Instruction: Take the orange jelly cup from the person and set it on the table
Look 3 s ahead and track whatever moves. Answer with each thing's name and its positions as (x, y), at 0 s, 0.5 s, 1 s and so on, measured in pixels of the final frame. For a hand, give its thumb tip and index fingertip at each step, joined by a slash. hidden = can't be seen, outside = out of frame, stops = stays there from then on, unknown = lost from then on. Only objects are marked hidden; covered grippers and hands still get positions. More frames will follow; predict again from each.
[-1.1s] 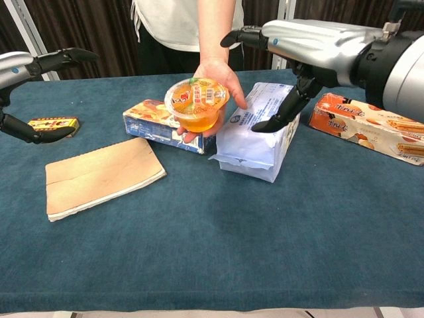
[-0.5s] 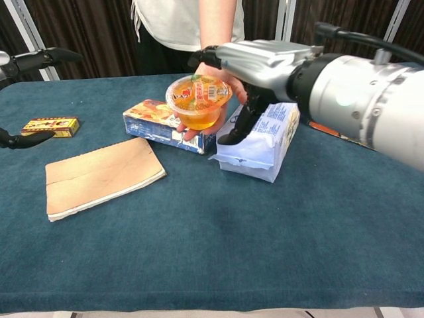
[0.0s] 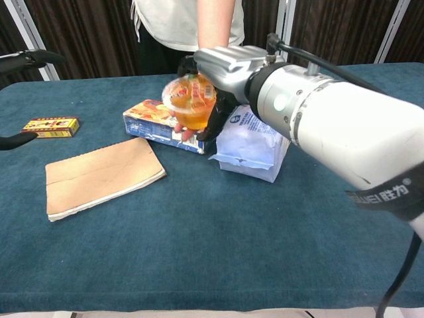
orange jelly cup: (192, 101) (201, 101) (253, 63) (354, 110) (391, 183) stops
left robot hand: (38, 135)/(66, 60) (27, 136)/(56, 60) (19, 133)/(48, 57) outside outside outside outside
right robot hand: (197, 138)/(179, 74) (191, 129)/(182, 77) (244, 94)/(230, 35) (346, 141)/(322, 83) (401, 216)/(367, 152) (417, 226)/(374, 146) outside
human hand: (241, 102)/(184, 140) (249, 105)/(195, 134) (254, 95)/(208, 118) (254, 90)/(211, 116) (256, 85)/(214, 113) (255, 87)/(214, 114) (254, 88)/(213, 115)

